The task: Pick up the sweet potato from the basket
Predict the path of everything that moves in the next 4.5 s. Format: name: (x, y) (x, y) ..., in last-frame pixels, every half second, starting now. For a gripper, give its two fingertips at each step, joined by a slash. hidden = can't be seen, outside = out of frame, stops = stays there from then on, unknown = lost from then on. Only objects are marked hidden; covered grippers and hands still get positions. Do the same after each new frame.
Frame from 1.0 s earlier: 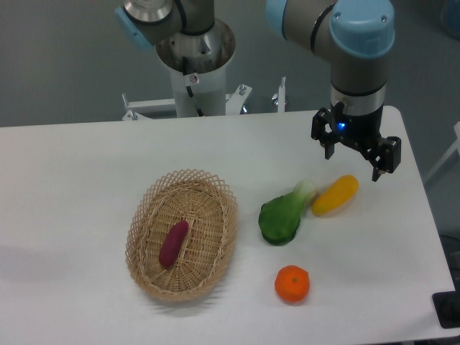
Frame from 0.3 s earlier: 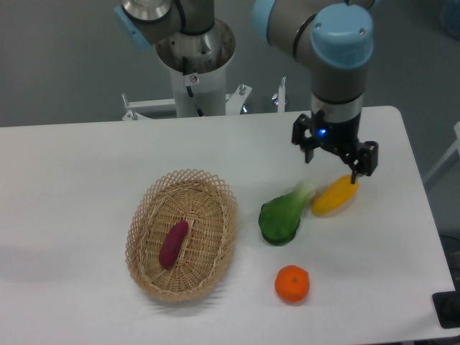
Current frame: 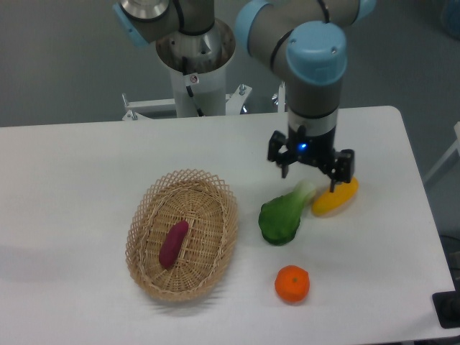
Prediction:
purple sweet potato: (173, 244) (173, 244) (173, 244) (173, 244) (173, 244) (173, 244) (183, 246) (231, 245) (311, 227) (356, 206)
gripper: (332, 187)/(288, 175) (275, 211)/(231, 203) (209, 240)/(170, 231) (188, 243)/(152, 232) (191, 250)/(156, 239) (188, 250)/(161, 241) (179, 249)/(170, 245) (235, 250)/(224, 247) (324, 231)/(312, 227) (375, 201)/(363, 196)

